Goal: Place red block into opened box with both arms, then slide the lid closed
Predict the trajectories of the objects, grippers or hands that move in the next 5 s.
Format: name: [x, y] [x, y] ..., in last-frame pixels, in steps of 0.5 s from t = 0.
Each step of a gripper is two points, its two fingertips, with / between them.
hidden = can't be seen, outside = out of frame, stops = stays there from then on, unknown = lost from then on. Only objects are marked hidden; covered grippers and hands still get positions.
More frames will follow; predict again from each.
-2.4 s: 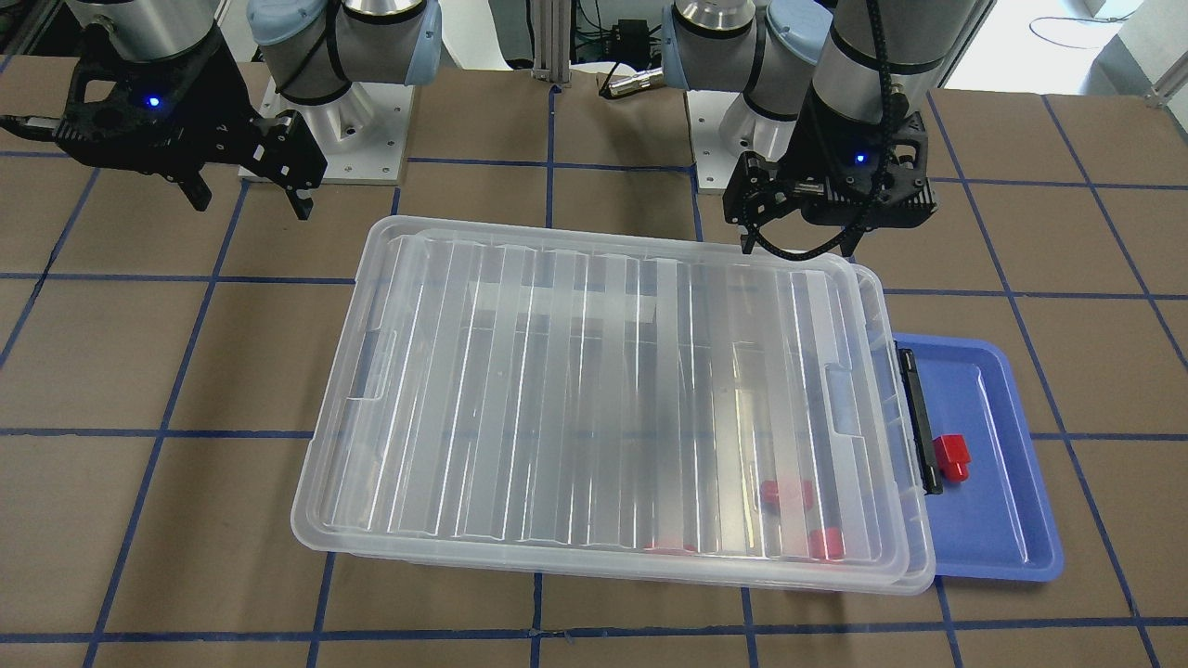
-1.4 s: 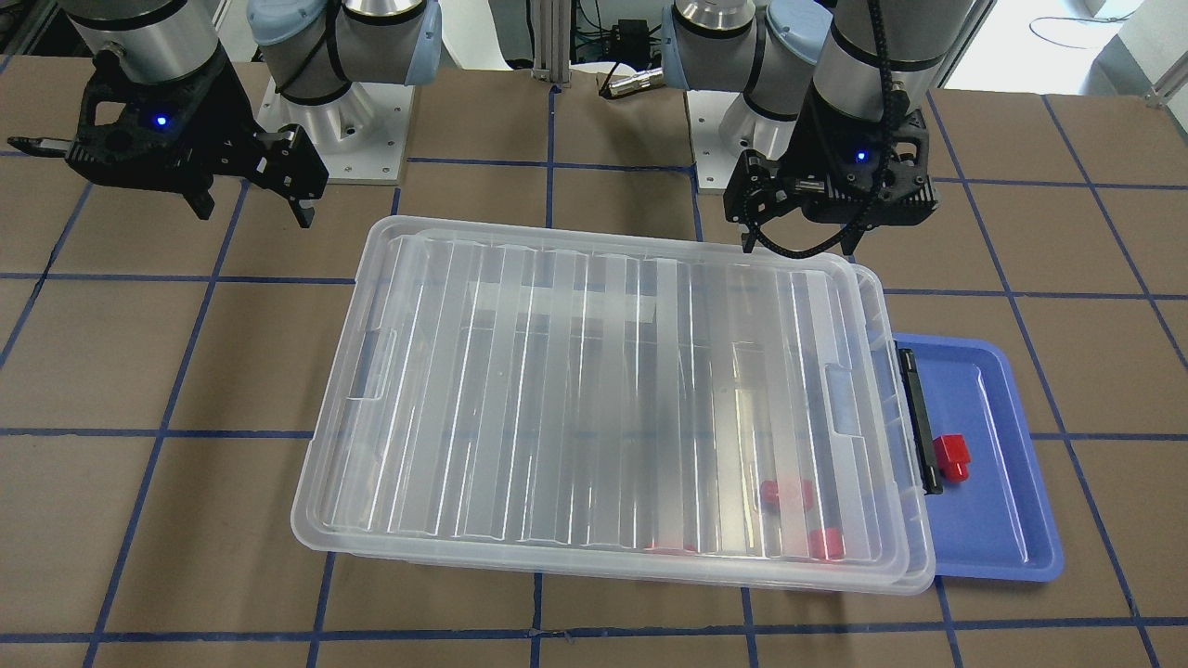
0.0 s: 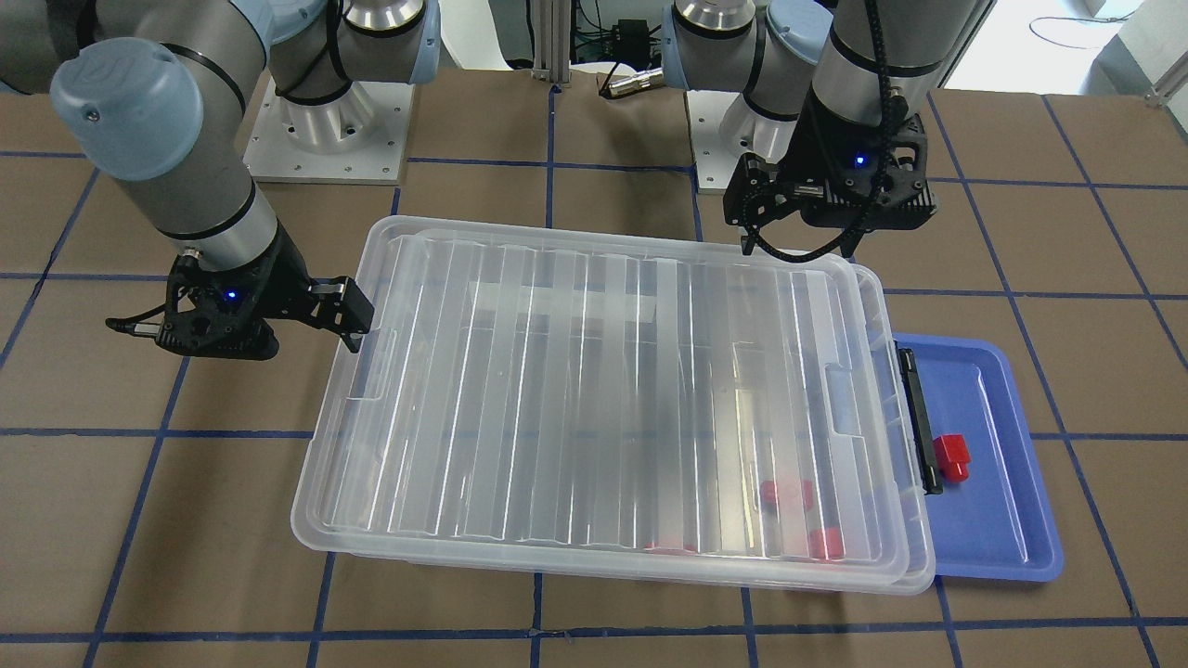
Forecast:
clear plastic lid: [614, 399] [606, 398] [597, 397] [592, 397] [552, 395] [511, 392] [470, 390] [446, 388] [423, 387] [410, 386] [410, 386]
robot's left gripper: [838, 252]/[748, 250] [838, 252]/[748, 249] [838, 252]/[748, 250] [837, 253]/[747, 251] [837, 252]/[747, 249] [838, 252]/[748, 249] [857, 259]/[767, 255] [976, 284]/[888, 278] [1033, 324]/[955, 318] [1031, 399]/[961, 390] [1018, 439]/[953, 429]
robot's right gripper: [348, 341]/[267, 337] [345, 348]/[264, 343] [339, 357]/[259, 352] [334, 359]/[253, 354] [292, 359]/[208, 360] [245, 359]/[158, 363] [199, 356]/[110, 364] [166, 354]/[74, 362] [150, 352]/[56, 361] [129, 337]/[28, 346] [100, 303]/outside

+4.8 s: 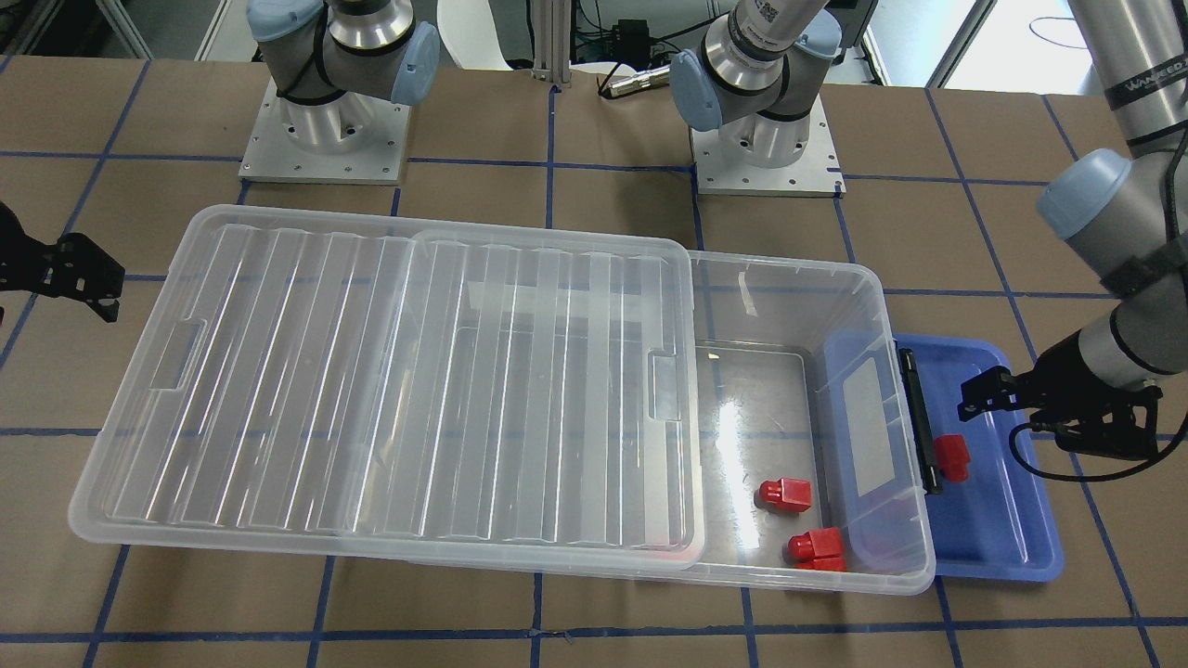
red block: [950, 456] [950, 456] [958, 456] [967, 456] [987, 423] [925, 381] [856, 390] [791, 399] [775, 401] [768, 406] [762, 409]
robot's left gripper: [1026, 426]/[959, 416] [997, 453]/[936, 443] [976, 451]/[921, 445] [968, 450]/[945, 448] [1000, 415]/[974, 412] [931, 370]/[902, 366] [842, 371]/[814, 368] [798, 388]/[773, 387] [779, 392]/[755, 391] [773, 405]/[748, 403] [805, 403]/[741, 397]
robot's right gripper: [104, 311]/outside [113, 284]/[4, 285] [205, 284]/[101, 282] [214, 282]/[111, 280] [211, 262]/[106, 257] [212, 257]/[107, 253] [222, 256]/[121, 253] stops

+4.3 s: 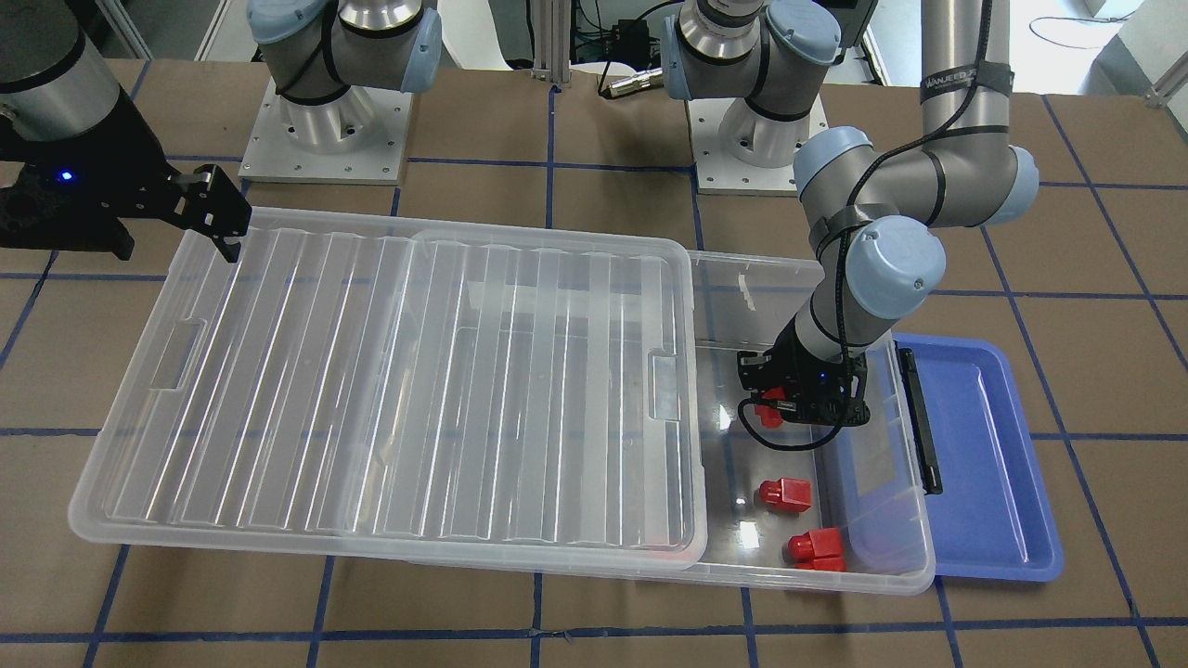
clear plastic lid: [410, 386] [410, 386] [410, 386] [410, 386] [410, 386] [410, 386] [411, 386] [412, 386] [416, 386] [442, 390] [471, 393]
robot's left gripper: [774, 402]/[750, 400] [792, 409]/[739, 405] [826, 375]/[754, 369] [866, 304]/[783, 297] [875, 264]/[788, 258] [865, 251]/[777, 249] [868, 256]/[779, 254] stops
robot's right gripper: [227, 253]/[126, 249] [223, 252]/[123, 248] [198, 257]/[98, 249] [148, 285]/[59, 270] [121, 298]/[33, 280] [132, 302]/[45, 284] [139, 306]/[55, 289] [142, 308]/[59, 291] [137, 332]/[52, 315] [160, 344]/[72, 330] [192, 358]/[106, 348]

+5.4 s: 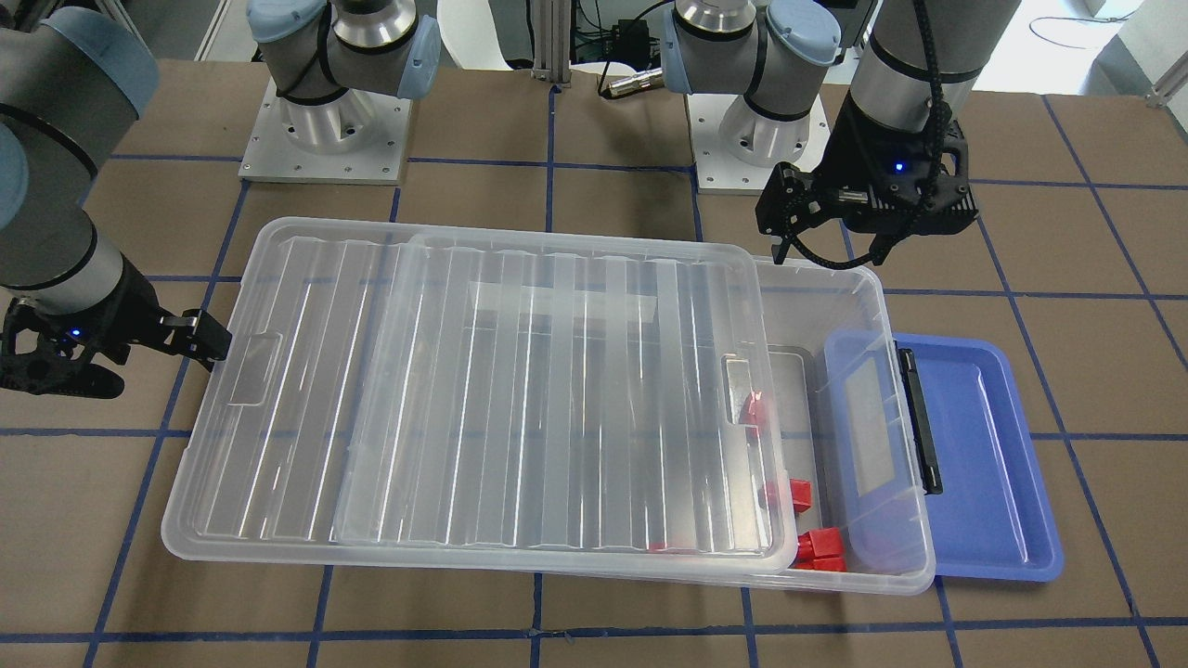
clear plastic lid: [494, 395] [524, 396] [554, 397] [565, 398] [575, 398] stops
robot's right gripper: [217, 362]/[131, 355] [254, 367]/[167, 364] [272, 370]/[185, 369] [279, 373]/[193, 373] [294, 371]/[208, 373] [295, 371]/[207, 374] [272, 380]/[175, 383] [313, 357]/[218, 355] [339, 286]/[249, 280] [323, 247]/[232, 239] [320, 233]/[229, 225]

